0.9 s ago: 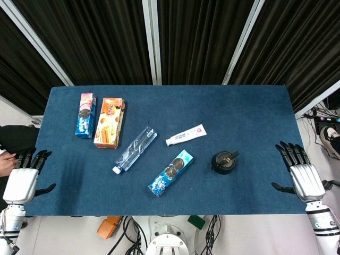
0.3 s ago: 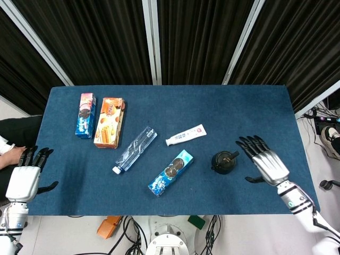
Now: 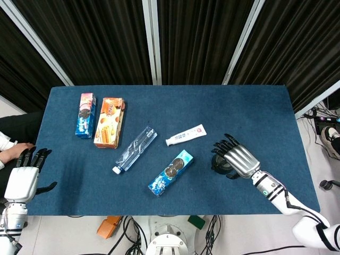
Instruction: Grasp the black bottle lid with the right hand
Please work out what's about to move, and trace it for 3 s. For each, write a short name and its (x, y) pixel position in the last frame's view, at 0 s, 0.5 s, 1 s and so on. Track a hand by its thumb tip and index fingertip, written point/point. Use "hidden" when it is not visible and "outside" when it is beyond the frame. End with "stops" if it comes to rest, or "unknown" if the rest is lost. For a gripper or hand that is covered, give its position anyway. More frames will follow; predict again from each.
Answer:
black bottle lid: (224, 163) (224, 163) (224, 163) (224, 163) (225, 163) (230, 158) (232, 155)
right robot hand: (227, 176)/(212, 151) (228, 172)/(219, 154) (231, 174)/(224, 157) (229, 176)/(225, 159) (217, 177)/(221, 163) (220, 164)/(226, 156) (225, 159)/(229, 152)
human hand: (32, 144)/(35, 148) (31, 142)/(35, 147) (33, 140)/(35, 146) outside outside (25, 146)/(27, 152) (29, 145)/(30, 150)

